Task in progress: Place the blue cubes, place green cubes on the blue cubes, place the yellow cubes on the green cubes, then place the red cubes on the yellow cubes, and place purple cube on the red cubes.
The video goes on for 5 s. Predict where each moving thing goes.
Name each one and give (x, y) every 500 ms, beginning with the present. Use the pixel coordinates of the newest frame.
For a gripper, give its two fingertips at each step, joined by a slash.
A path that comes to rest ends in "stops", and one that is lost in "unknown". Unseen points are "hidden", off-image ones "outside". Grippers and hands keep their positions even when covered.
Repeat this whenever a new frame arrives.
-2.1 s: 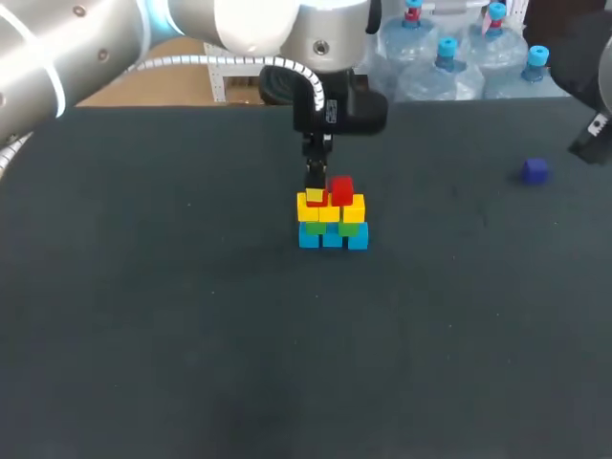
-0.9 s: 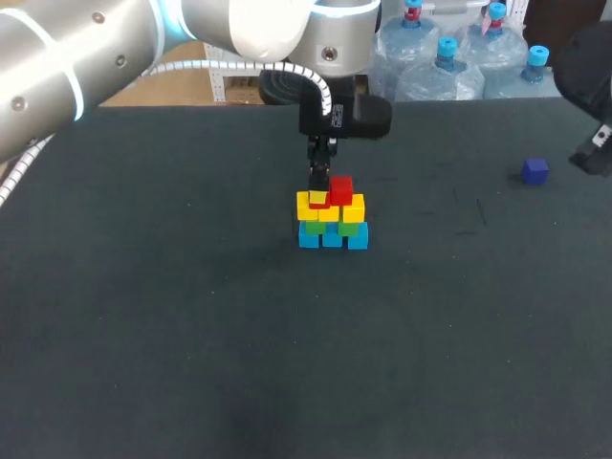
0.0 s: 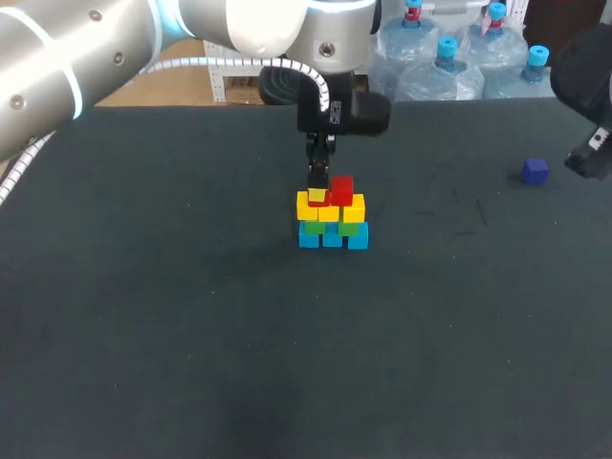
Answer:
robot's left gripper: (318, 184)/(317, 196) (319, 186)/(318, 198) (319, 186)/(318, 201) (320, 177)/(316, 211) (320, 176)/(317, 211) (320, 178)/(316, 213) (320, 174)/(316, 209) (319, 174)/(316, 207) (320, 183)/(318, 199) (321, 173)/(316, 207) (319, 167)/(314, 202)
robot's right gripper: (583, 156)/outside (583, 158)/outside (581, 156)/outside (578, 154)/outside (566, 157)/outside (563, 157)/(609, 90) (554, 159)/(597, 91) (548, 158)/(588, 90) (546, 160)/(584, 91) (544, 161)/(581, 93) (531, 162)/(565, 94)

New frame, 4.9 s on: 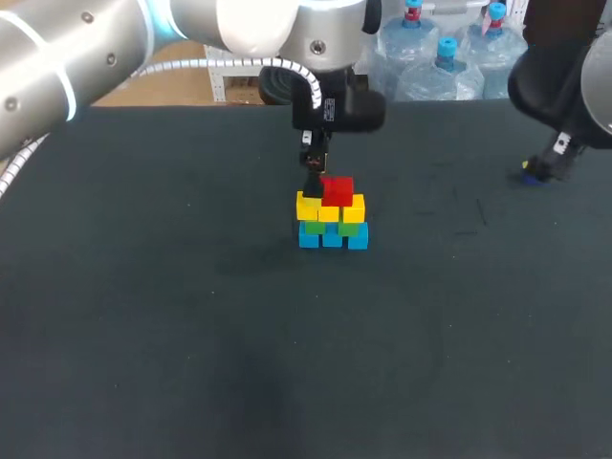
robot's left gripper: (319, 171)/(314, 206) (310, 149)/(307, 186) (235, 125)/(247, 166) (188, 120)/(206, 170) (167, 91)/(187, 149) (176, 91)/(189, 148) stops
robot's right gripper: (535, 163)/(570, 95) (515, 163)/(545, 96) (504, 143)/(530, 73) (510, 99)/(532, 23) (512, 60)/outside (515, 46)/outside (538, 52)/outside (605, 131)/outside (581, 190)/outside (546, 178)/(587, 139) (546, 173)/(587, 134)

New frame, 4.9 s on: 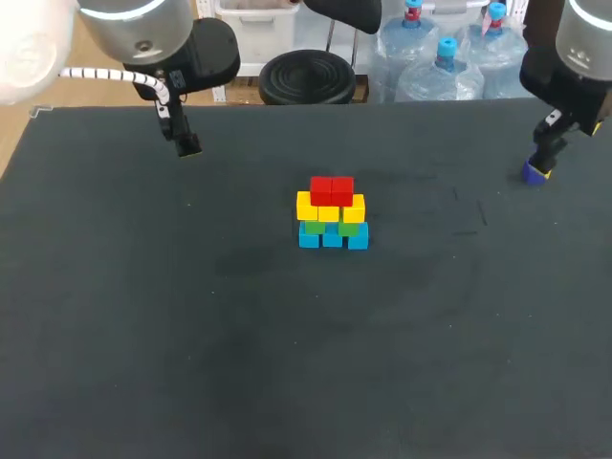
robot's right gripper: (546, 173)/(587, 134) (550, 167)/(595, 139) (542, 176)/(585, 170) (519, 184)/(565, 164) (525, 180)/(571, 158) (515, 167)/(565, 157) (518, 168)/(567, 163) (526, 169)/(551, 167) (537, 168)/(545, 168) (529, 169)/(553, 167) (510, 180)/(554, 169)

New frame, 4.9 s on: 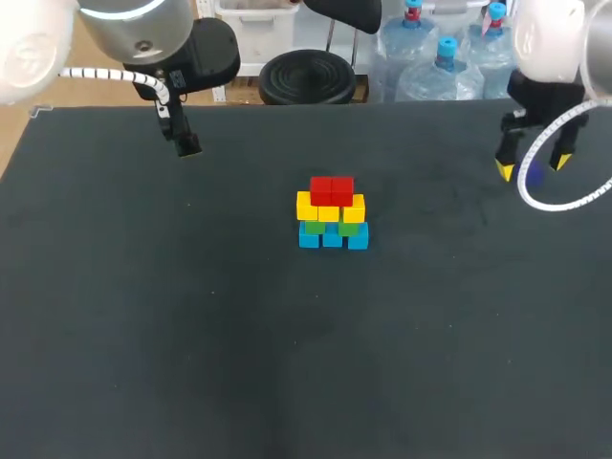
purple cube: (530, 173) (530, 173) (530, 173) (529, 171) (523, 152) (504, 160) (497, 168) (491, 162) (460, 148) (418, 133) (377, 119)
robot's left gripper: (177, 91)/(190, 148) (177, 90)/(190, 148) (177, 91)/(190, 148) (177, 91)/(190, 148) (177, 91)/(190, 148) (177, 90)/(190, 148) (177, 90)/(190, 148) (177, 90)/(190, 148) (177, 91)/(190, 148) (169, 74)/(189, 128) (107, 82)/(147, 128)
robot's right gripper: (509, 178)/(554, 169) (510, 180)/(554, 169) (518, 176)/(545, 170) (524, 174)/(539, 170) (525, 154)/(536, 150) (509, 158)/(514, 149) (503, 173)/(508, 162) (504, 174)/(508, 163) (457, 136)/(454, 122) (416, 132)/(412, 120) (386, 120)/(379, 109)

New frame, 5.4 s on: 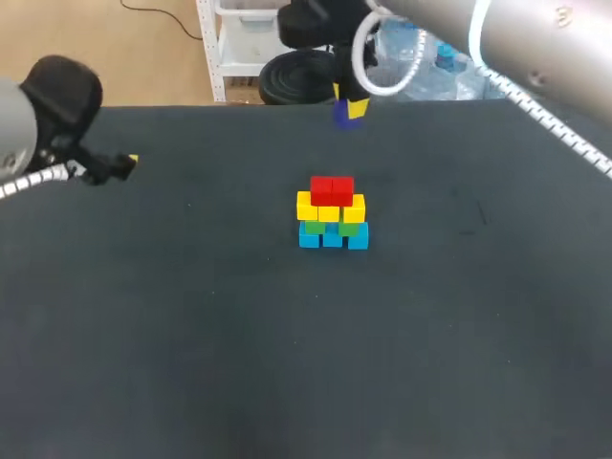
purple cube: (347, 114) (331, 119) (323, 139) (325, 151) (332, 153) (332, 155) (342, 148) (350, 146) (343, 163) (340, 176) (347, 173)
robot's right gripper: (356, 115)/(347, 104) (339, 118)/(329, 108) (330, 141)/(322, 131) (330, 152)/(323, 142) (338, 153)/(334, 143) (337, 156)/(334, 145) (355, 141)/(351, 131) (357, 151)/(353, 141) (351, 170)/(350, 158) (345, 181)/(346, 166) (352, 178)/(353, 162)

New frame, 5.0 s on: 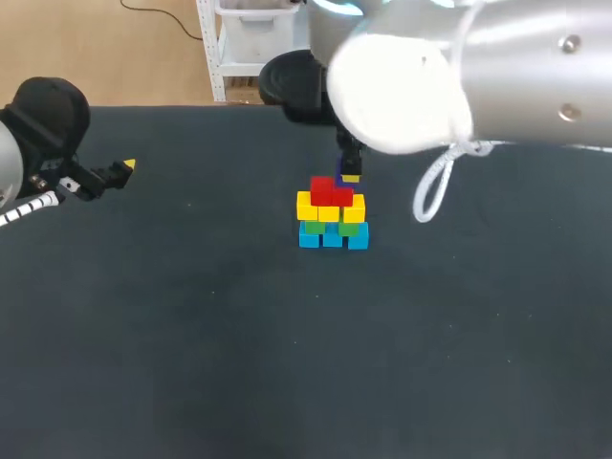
purple cube: (347, 173) (347, 165) (347, 167) (351, 172) (343, 172) (334, 170) (333, 172) stops
robot's right gripper: (352, 178)/(353, 162) (353, 174)/(353, 155) (357, 184)/(354, 166) (363, 176)/(358, 159) (346, 171)/(342, 155) (341, 174)/(338, 160) (340, 176)/(337, 163) stops

